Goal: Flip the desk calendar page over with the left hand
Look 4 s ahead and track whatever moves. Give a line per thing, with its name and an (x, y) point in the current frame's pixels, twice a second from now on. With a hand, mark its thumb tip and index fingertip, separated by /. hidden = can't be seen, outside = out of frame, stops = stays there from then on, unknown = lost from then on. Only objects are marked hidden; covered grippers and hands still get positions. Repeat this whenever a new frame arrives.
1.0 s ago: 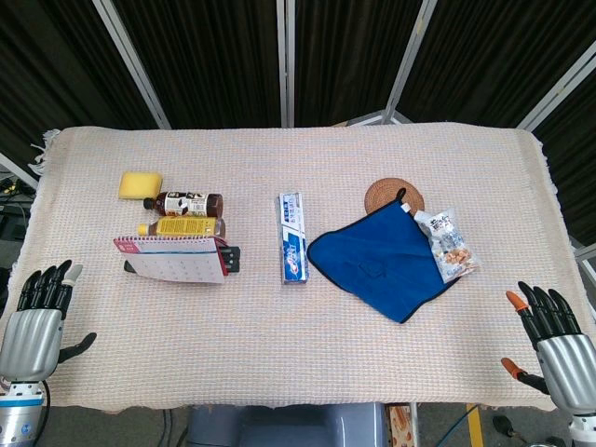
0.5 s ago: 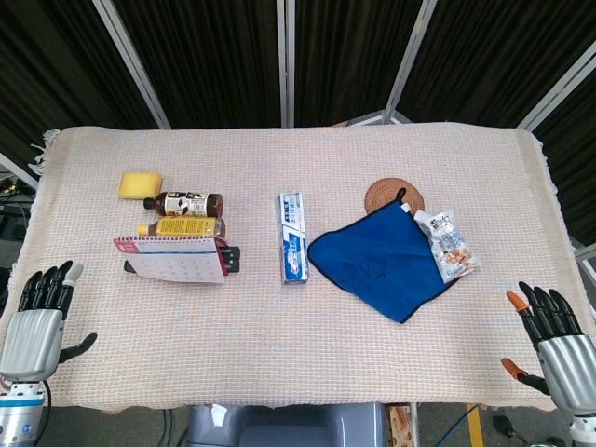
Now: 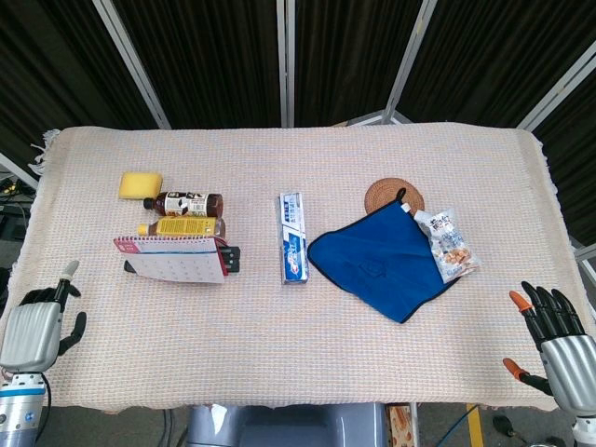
spiral-bound desk calendar: (173, 258) (173, 258) (173, 258) (173, 258) (174, 261) (173, 253) (172, 236) (175, 240) (174, 249)
left robot hand: (83, 314)/(75, 263) (100, 303)/(112, 271) (121, 302)/(131, 274) (133, 299)/(144, 269) (144, 287)/(155, 264) (153, 275)/(162, 253) (144, 257)/(144, 206) (143, 279)/(145, 218) (139, 276)/(138, 210)

